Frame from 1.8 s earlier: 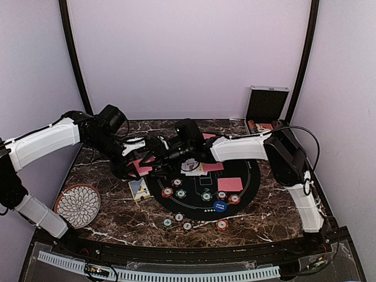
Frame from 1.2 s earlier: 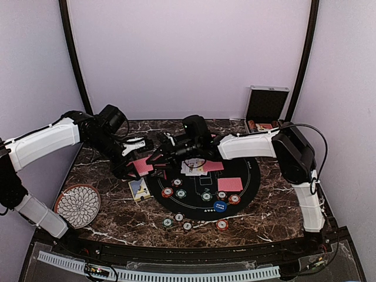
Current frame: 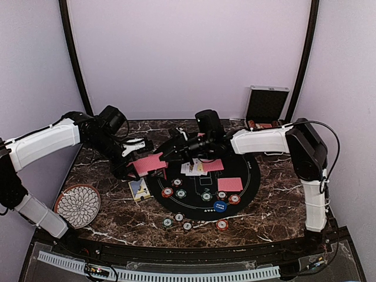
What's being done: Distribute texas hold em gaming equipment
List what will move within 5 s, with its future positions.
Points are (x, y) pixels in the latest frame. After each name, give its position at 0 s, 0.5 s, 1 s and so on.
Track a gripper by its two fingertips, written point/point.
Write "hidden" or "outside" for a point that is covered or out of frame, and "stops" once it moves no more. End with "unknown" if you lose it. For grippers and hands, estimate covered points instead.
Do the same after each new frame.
red-backed playing card: (154, 162) (185, 152) (212, 156) (217, 164) (219, 165) stops
deck of red-backed cards: (140, 167) (137, 170) (136, 173) (135, 177) (135, 181) (135, 184) (134, 186) (133, 187) (130, 182) (123, 174) (126, 175)
left gripper: (138, 178)/(141, 161) (137, 180)/(139, 164) (136, 183)/(138, 167) (135, 186)/(137, 170) (135, 190)/(137, 175) (134, 193)/(137, 178) (133, 195)/(136, 180) (133, 196)/(135, 181) (131, 190)/(132, 175) (127, 180)/(129, 168) (131, 180)/(134, 169)
right gripper: (160, 158)/(162, 160) (192, 147)/(194, 149) (218, 152)/(220, 154) (225, 158)/(227, 160) (228, 158)/(232, 160) (230, 157)/(235, 160) (227, 155)/(230, 160) (223, 154)/(225, 159) stops

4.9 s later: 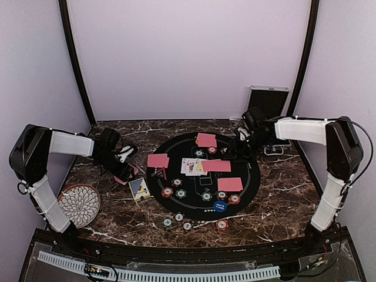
deck of red-backed cards: (126, 175) (127, 175) (130, 176) (132, 174) (133, 172) (132, 173) (132, 173) (132, 173) (131, 173) (128, 174) (127, 174)
left gripper: (130, 180)/(133, 169) (131, 180)/(135, 170) (131, 181)/(137, 171) (130, 179)/(135, 173) (128, 167)/(135, 162) (136, 163)/(143, 160) (140, 172)/(146, 166) (141, 171)/(146, 164) (140, 171)/(145, 164) (131, 176)/(136, 171) (132, 158)/(140, 155)
right gripper: (223, 153)/(224, 159) (224, 153)/(225, 159) (224, 152)/(225, 158) (225, 150)/(226, 156) (226, 149)/(227, 155) stops

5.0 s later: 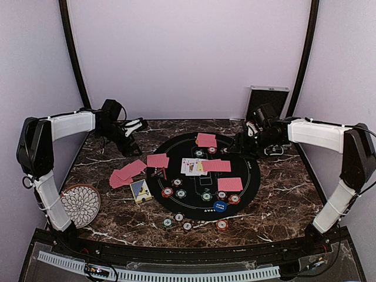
deck of red-backed cards: (127, 174) (127, 174) (127, 174) (123, 177) (120, 176) stops
left gripper: (133, 156)/(141, 153) (136, 158)/(143, 154) (138, 161)/(145, 157) (132, 168)/(140, 164) (127, 165)/(134, 160) (121, 158)/(128, 153) (112, 162)/(117, 154) (103, 166)/(106, 154) (101, 165)/(104, 153) (101, 167)/(104, 153) (103, 168)/(106, 153)
right gripper: (228, 147)/(230, 153) (229, 149)/(231, 154) (230, 150)/(231, 156) (230, 149)/(231, 155) (231, 147)/(233, 153) (234, 145)/(236, 151) (257, 151)/(259, 150) (282, 158)/(283, 150) (286, 159)/(288, 149) (284, 160)/(286, 150) (282, 160)/(284, 151)

